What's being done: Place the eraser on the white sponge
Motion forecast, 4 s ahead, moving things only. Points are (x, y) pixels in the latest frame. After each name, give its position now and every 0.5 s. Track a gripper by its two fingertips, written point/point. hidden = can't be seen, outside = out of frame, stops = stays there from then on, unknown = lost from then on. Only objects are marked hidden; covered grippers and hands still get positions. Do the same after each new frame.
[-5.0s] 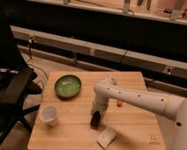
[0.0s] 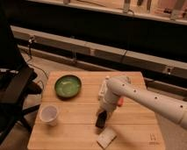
black eraser: (101, 120) (101, 119) (101, 119) (102, 119) (102, 122) (103, 127) (105, 130) (107, 131) (108, 132)
robot's right gripper: (107, 120)/(97, 116) (105, 119)/(99, 116) (105, 118)/(99, 116) (105, 118)/(100, 116) (104, 120)/(103, 119) (105, 126)/(104, 125) (111, 133)/(101, 128) (119, 136)/(99, 126) (118, 132)/(98, 123)

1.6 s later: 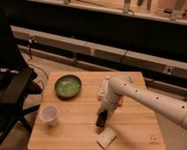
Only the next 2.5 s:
black eraser: (102, 119) (103, 123) (104, 128) (105, 130) (107, 131) (108, 132)
robot's right gripper: (104, 118)/(101, 116) (105, 121)/(103, 121) (105, 127)/(104, 126) (113, 134)/(101, 128) (119, 136)/(99, 125) (118, 132)/(98, 123)

